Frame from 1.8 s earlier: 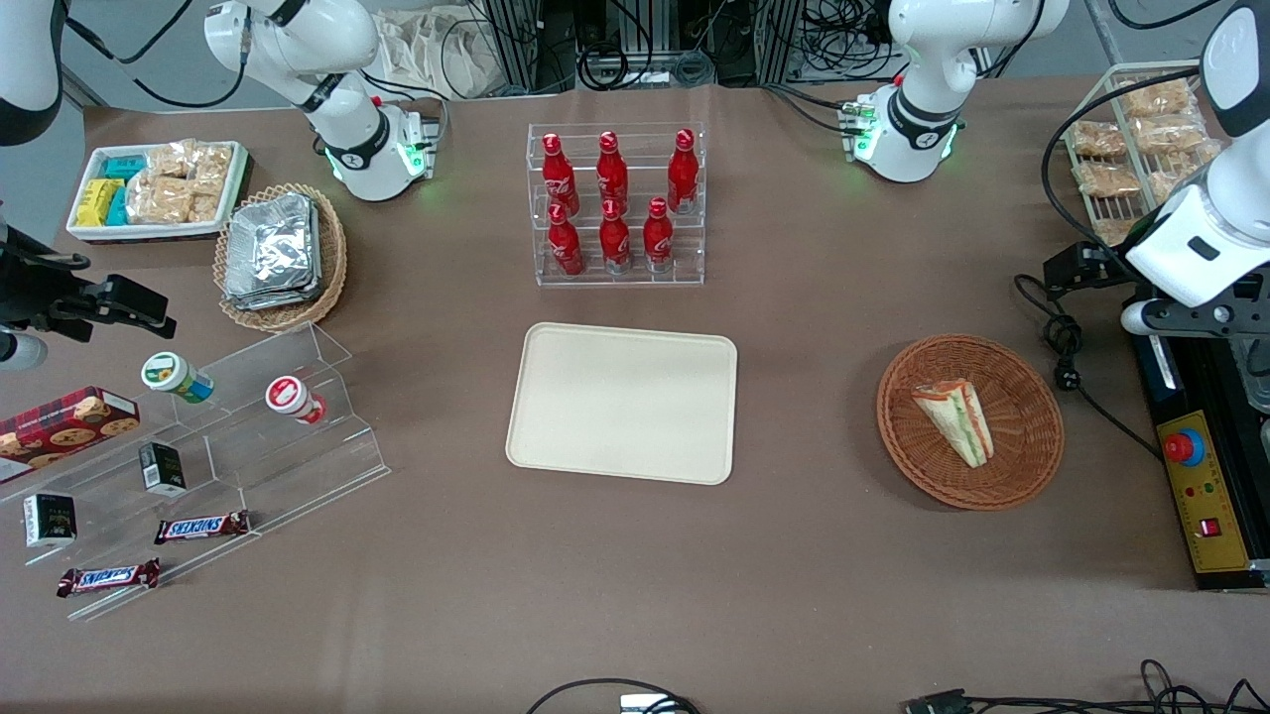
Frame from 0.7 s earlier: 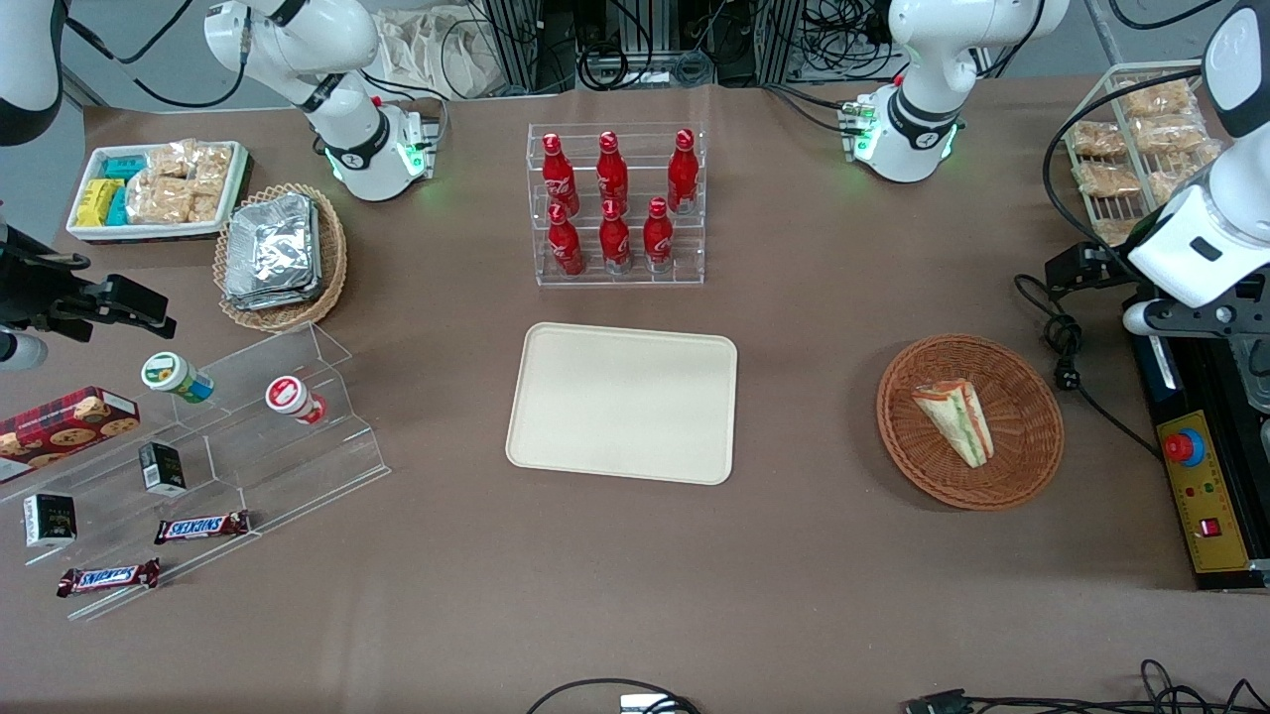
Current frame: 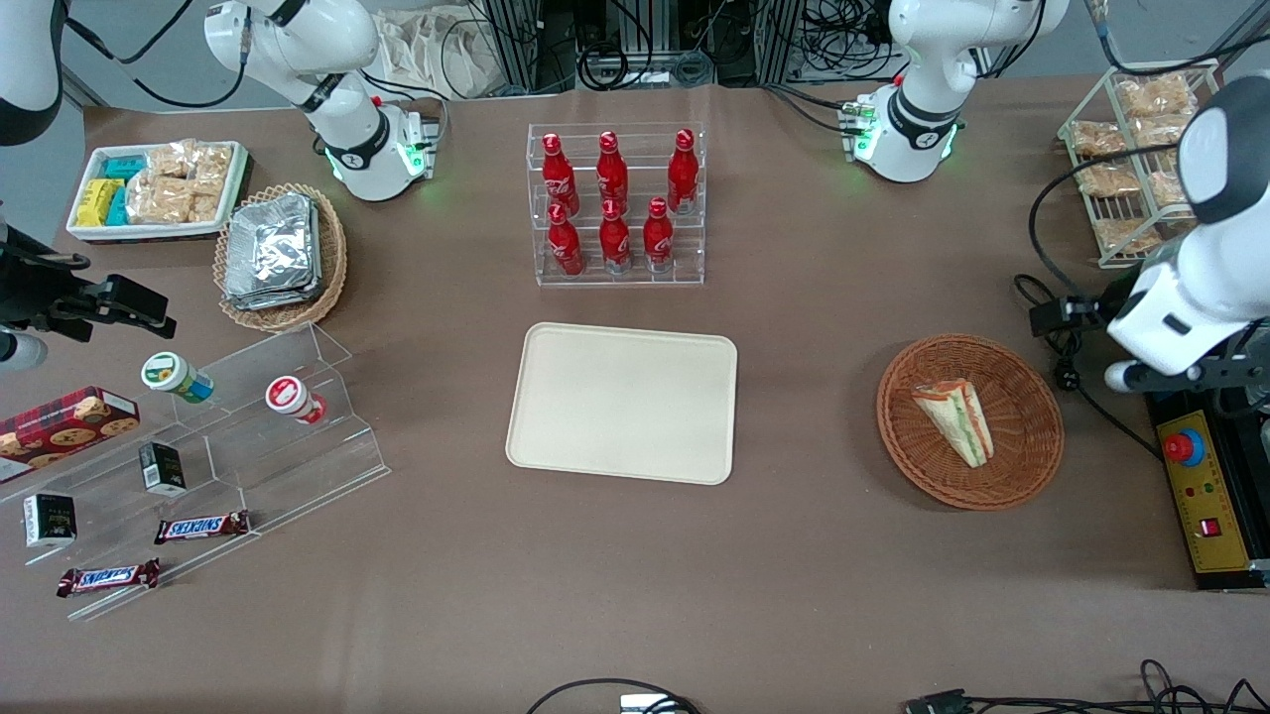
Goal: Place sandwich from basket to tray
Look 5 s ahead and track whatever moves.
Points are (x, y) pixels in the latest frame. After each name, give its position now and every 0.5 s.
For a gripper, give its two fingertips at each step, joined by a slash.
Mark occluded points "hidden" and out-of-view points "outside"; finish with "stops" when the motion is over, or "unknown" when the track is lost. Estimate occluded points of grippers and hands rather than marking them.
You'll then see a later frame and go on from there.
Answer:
wrapped triangular sandwich: (956, 420) (956, 420) (956, 420) (956, 420) (956, 420) (959, 422) (968, 421) (910, 412) (810, 392) (750, 377) hidden
gripper: (1037, 329)/(1112, 324) (988, 393)/(1049, 377) (954, 430)/(1005, 408) (938, 431)/(984, 408) (933, 429)/(975, 408) (946, 423)/(959, 416) (971, 424)/(983, 419) (902, 416)/(915, 413) (777, 394)/(790, 392) (716, 389)/(727, 389) (712, 388)/(722, 390)

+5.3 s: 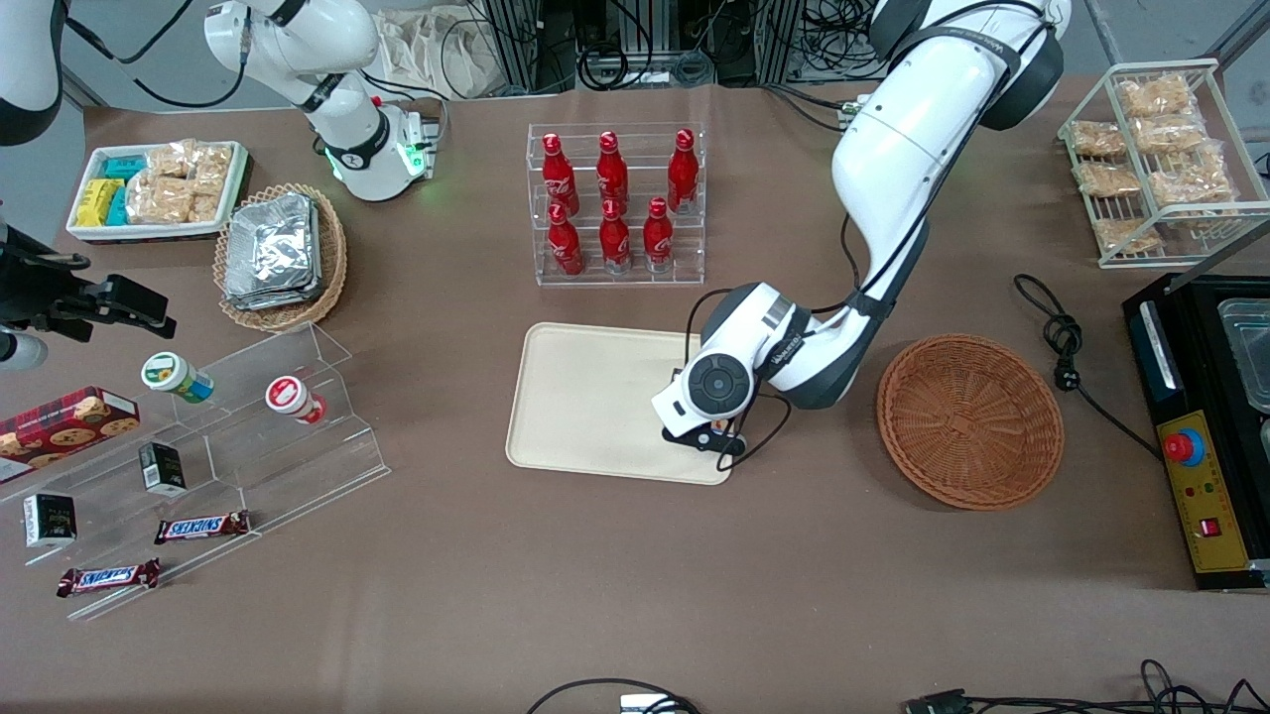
gripper: (707, 384)/(717, 386) (695, 379)/(713, 382) (690, 396)/(743, 403) (800, 388)/(863, 386) (943, 329)/(1016, 331) (983, 282)/(1063, 289) (992, 281)/(1069, 286) (1007, 282)/(1085, 287) (1029, 276)/(1107, 279) (1031, 279)/(1110, 282) (1035, 282)/(1115, 285)

